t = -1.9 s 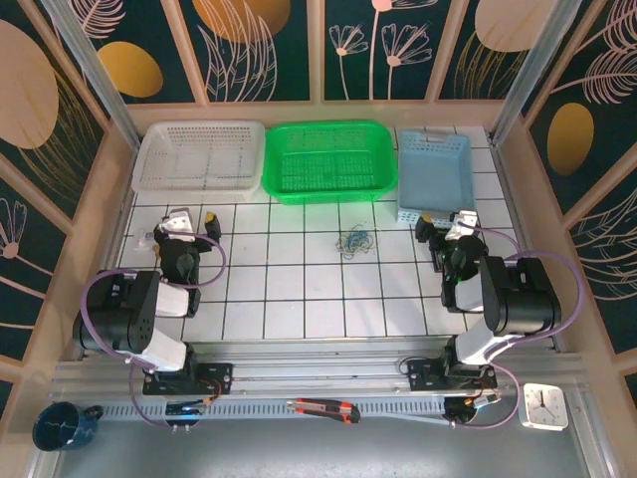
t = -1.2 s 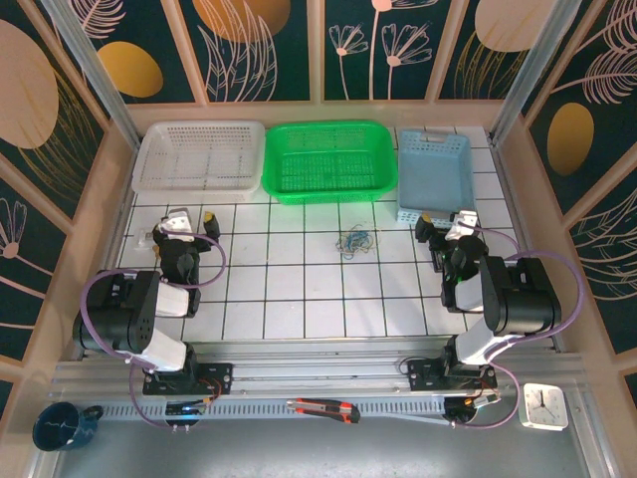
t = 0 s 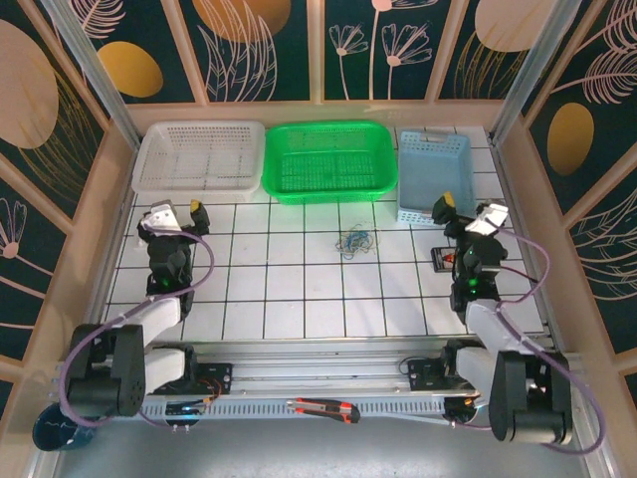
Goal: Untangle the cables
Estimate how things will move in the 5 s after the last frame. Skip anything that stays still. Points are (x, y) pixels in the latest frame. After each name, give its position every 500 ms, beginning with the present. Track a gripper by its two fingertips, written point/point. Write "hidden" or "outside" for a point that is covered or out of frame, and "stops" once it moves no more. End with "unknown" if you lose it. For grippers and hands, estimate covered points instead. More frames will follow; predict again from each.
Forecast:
blue cable: (354, 242) (354, 242) (354, 242) (354, 242) (322, 265) (316, 270) (316, 270) (316, 270) (316, 270) (314, 267) (311, 264)
blue cable: (354, 244) (354, 244) (354, 244) (354, 244) (321, 268) (315, 273) (315, 273) (315, 273) (315, 273) (314, 270) (312, 266)
yellow cable: (356, 243) (356, 243) (356, 243) (356, 243) (322, 267) (316, 272) stops
white cable: (355, 244) (355, 244) (355, 244) (355, 244) (324, 267) (317, 272) stops
robot's left gripper: (154, 212)/(191, 202) (165, 189)/(198, 180) (223, 207)/(252, 201) (233, 210)/(262, 205) (233, 206)/(262, 201) (236, 210)/(263, 203) (233, 221)/(261, 213) stops
robot's right gripper: (449, 194)/(484, 204) (417, 186)/(444, 201) (351, 216)/(381, 223) (343, 223)/(372, 230) (300, 246)/(325, 251) (315, 235)/(339, 237) (308, 238)/(327, 238) (303, 244)/(322, 243) (302, 246)/(319, 246) (304, 249)/(314, 249) (305, 245)/(305, 245)

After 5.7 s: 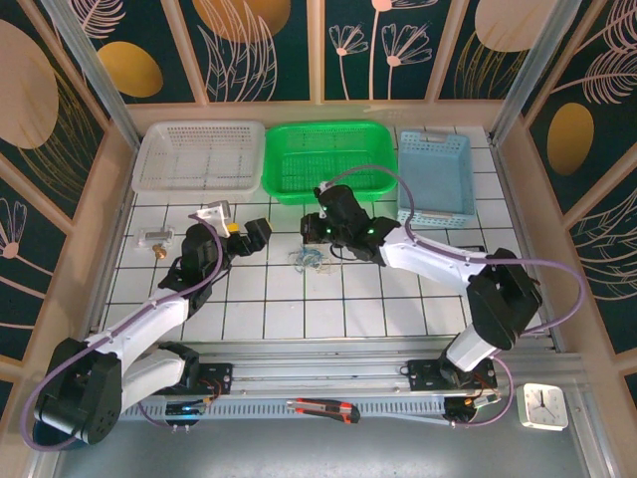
blue cable: (308, 258) (308, 251) (310, 251) (309, 246) (309, 237) (314, 215) (320, 211) (327, 234) (323, 226) (330, 194) (387, 165)
blue cable: (311, 260) (310, 255) (312, 256) (311, 254) (310, 252) (311, 236) (314, 237) (323, 254) (320, 252) (316, 253) (313, 257)
yellow cable: (317, 264) (316, 261) (318, 260) (317, 259) (314, 258) (313, 246) (315, 245) (324, 256) (323, 255) (321, 256) (320, 259)
white cable: (315, 263) (314, 259) (316, 259) (314, 257) (312, 256) (312, 243) (315, 243) (323, 255) (322, 254) (320, 255) (317, 257)
robot's left gripper: (238, 225)/(265, 220) (255, 228)/(280, 228) (269, 229)/(295, 234) (289, 223)/(315, 233) (305, 224)/(325, 232) (302, 243)/(317, 248) (301, 245)/(320, 251) (294, 227)/(319, 239) (311, 222)/(328, 230) (316, 239)/(320, 241) (312, 246)/(317, 248)
robot's right gripper: (303, 226)/(303, 226) (307, 211)/(307, 211) (307, 206)/(307, 206) (304, 194)/(304, 194) (303, 185)/(303, 185) (330, 146)/(330, 146) (339, 130)/(339, 130) (335, 158)/(335, 158) (321, 161)/(321, 161) (343, 104)/(343, 104) (427, 48)/(427, 48)

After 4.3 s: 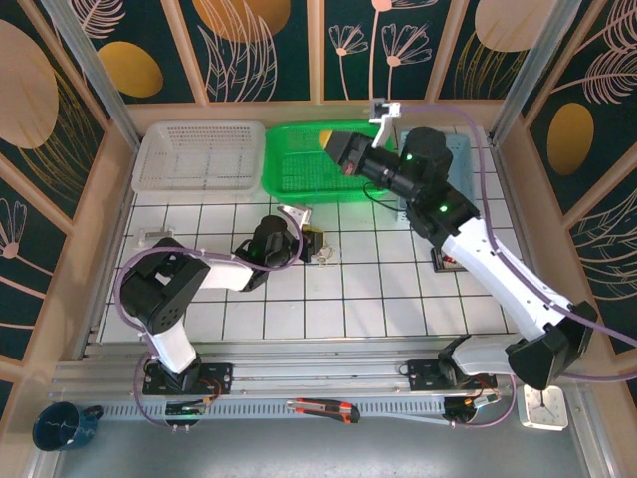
blue cable: (320, 214) (345, 163) (449, 167) (426, 165) (395, 170) (373, 196) (363, 208) (354, 216) (403, 161) (430, 150) (424, 166)
blue cable: (318, 251) (313, 257) (313, 258) (309, 259) stops
white cable: (321, 253) (317, 257) (317, 258) (313, 257) stops
robot's left gripper: (318, 232)/(323, 234) (312, 245)/(317, 247) (310, 247)/(317, 250) (306, 245)/(322, 251) (302, 205)/(329, 219) (308, 164)/(333, 185) (321, 159)/(340, 181) (327, 161)/(343, 179) (325, 161)/(342, 180) (316, 167)/(337, 188) (308, 182)/(331, 199)
robot's right gripper: (322, 136)/(322, 136) (386, 67)/(386, 67) (481, 33)/(481, 33) (477, 36)/(477, 36) (446, 69)/(446, 69) (398, 95)/(398, 95) (357, 120)/(357, 120) (338, 130)/(338, 130) (388, 71)/(388, 71) (450, 23)/(450, 23) (457, 64)/(457, 64)

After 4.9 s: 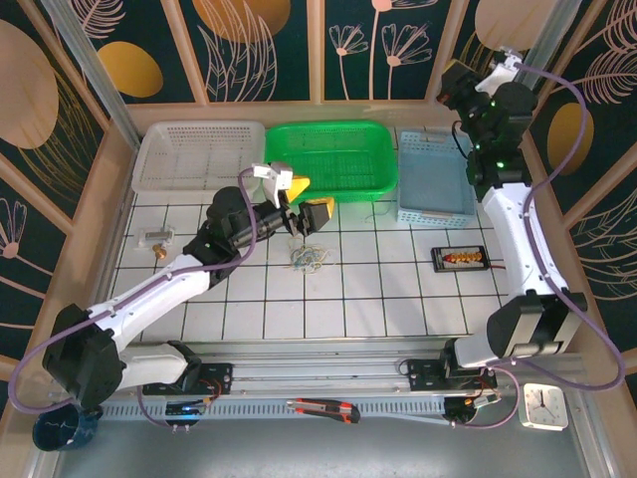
blue cable: (414, 173) (462, 137) (453, 153) (433, 176) (428, 185) (427, 191) stops
robot's left gripper: (309, 181)/(332, 199) (306, 183)/(329, 199) (308, 185)/(331, 201) (309, 186)/(332, 202) (310, 186)/(333, 202) (311, 192)/(334, 206) (316, 192)/(340, 205) (316, 191)/(340, 205) (295, 214)/(320, 223) (267, 231)/(295, 230) (280, 241)/(298, 241)
robot's right gripper: (452, 62)/(452, 62) (496, 7)/(496, 7) (489, 33)/(489, 33) (472, 76)/(472, 76) (444, 130)/(444, 130) (468, 143)/(468, 143) (451, 141)/(451, 141) (428, 130)/(446, 143) (369, 153)/(389, 159) (325, 247)/(344, 247) (335, 242)/(353, 243)

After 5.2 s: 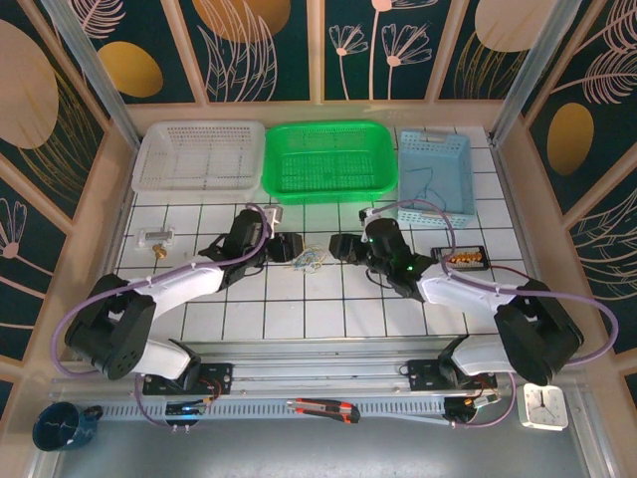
blue cable: (307, 260) (307, 260) (307, 260) (305, 260) (307, 262) (327, 260) (316, 264) (316, 265) (316, 265) (316, 265) (313, 260)
yellow cable: (312, 258) (312, 258) (312, 258) (311, 258) (312, 257) (328, 250) (320, 256) (320, 256) (319, 255) (318, 255) (316, 250)
white cable: (309, 255) (309, 255) (309, 255) (308, 256) (310, 256) (327, 247) (319, 253) (319, 254) (319, 254) (318, 254) (315, 249)
robot's left gripper: (285, 241)/(300, 241) (286, 247)/(300, 246) (282, 241)/(304, 241) (281, 230)/(305, 230) (279, 230)/(305, 229) (275, 229)/(302, 230) (276, 230)/(303, 231) (282, 234)/(307, 235) (297, 229)/(315, 230) (303, 232)/(310, 233) (307, 227)/(307, 227)
robot's right gripper: (333, 240)/(350, 242) (325, 243)/(338, 244) (337, 257)/(349, 258) (335, 262)/(344, 263) (335, 246)/(335, 246) (335, 226)/(335, 226) (335, 244)/(335, 244) (339, 259)/(339, 259) stops

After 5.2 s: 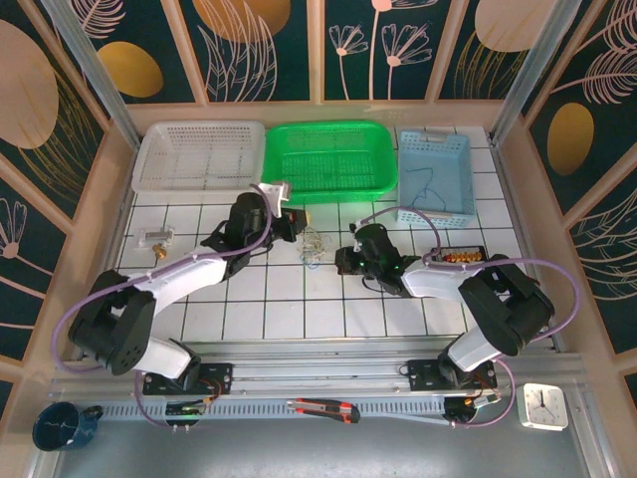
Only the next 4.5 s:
blue cable: (312, 256) (314, 256) (317, 253) (320, 249) (324, 246) (327, 248) (328, 253) (327, 252) (327, 251) hidden
yellow cable: (314, 247) (317, 249) (317, 252) (320, 251) stops
white cable: (313, 245) (317, 248) (317, 252) (319, 235) (320, 218) (316, 228) (310, 257) stops
robot's left gripper: (306, 213)/(306, 213) (307, 210)/(307, 210) (309, 208)/(309, 208) (312, 195)/(312, 195) (309, 128)/(309, 128) (296, 50)/(296, 50) (296, 89)/(297, 89) (277, 174)/(295, 174) (268, 203)/(297, 203) (264, 216)/(292, 212)
robot's right gripper: (338, 256)/(338, 256) (330, 246)/(347, 246) (324, 239)/(342, 238) (306, 224)/(320, 223) (315, 227)/(322, 227) (322, 239)/(330, 240) (318, 239)/(333, 242) (315, 227)/(333, 228) (327, 232)/(341, 231) (315, 247)/(330, 240)

